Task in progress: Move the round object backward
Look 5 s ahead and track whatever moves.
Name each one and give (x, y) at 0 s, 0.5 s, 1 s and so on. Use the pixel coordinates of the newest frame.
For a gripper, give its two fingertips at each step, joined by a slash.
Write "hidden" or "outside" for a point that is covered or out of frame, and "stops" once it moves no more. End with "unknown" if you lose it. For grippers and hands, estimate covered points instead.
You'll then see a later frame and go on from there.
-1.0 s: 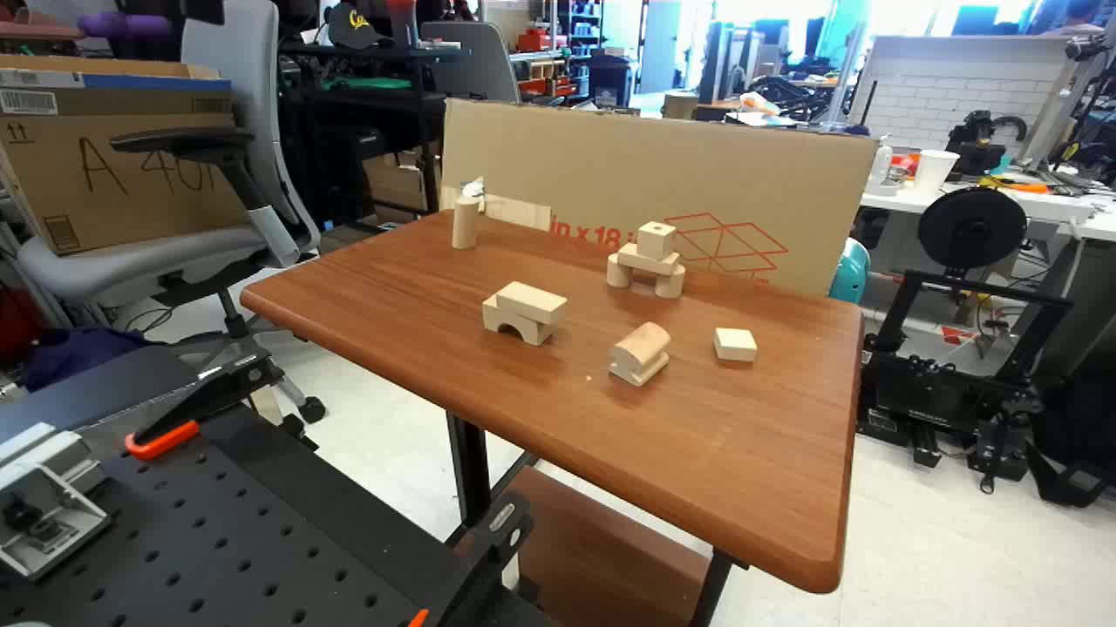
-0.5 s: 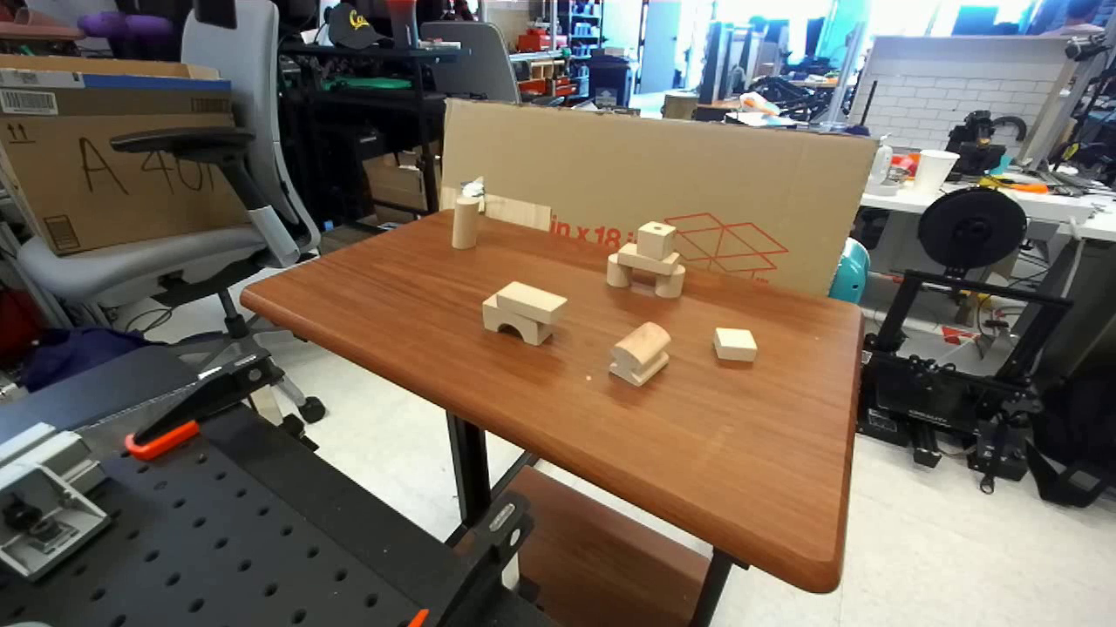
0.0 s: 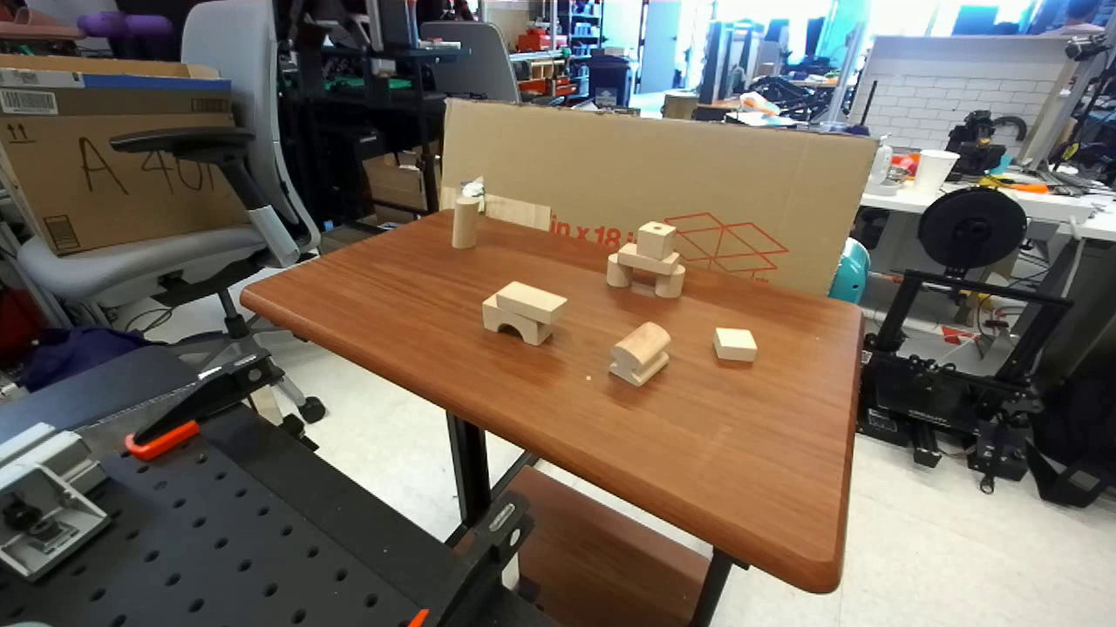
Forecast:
wooden cylinder block: (466, 223) (466, 223) (466, 223) (466, 223) (466, 223) (465, 210) (464, 195) (445, 202) (446, 256) (446, 268) (446, 268)
gripper: (380, 107)/(321, 99) (444, 142)/(388, 134) (468, 173)/(416, 163) (480, 199)/(429, 189) (483, 221)/(440, 214) (474, 208)/(455, 204) (477, 184)/(457, 181) (457, 179)/(436, 176) (460, 244)/(438, 239) (463, 260)/(427, 250) (477, 194)/(406, 183)

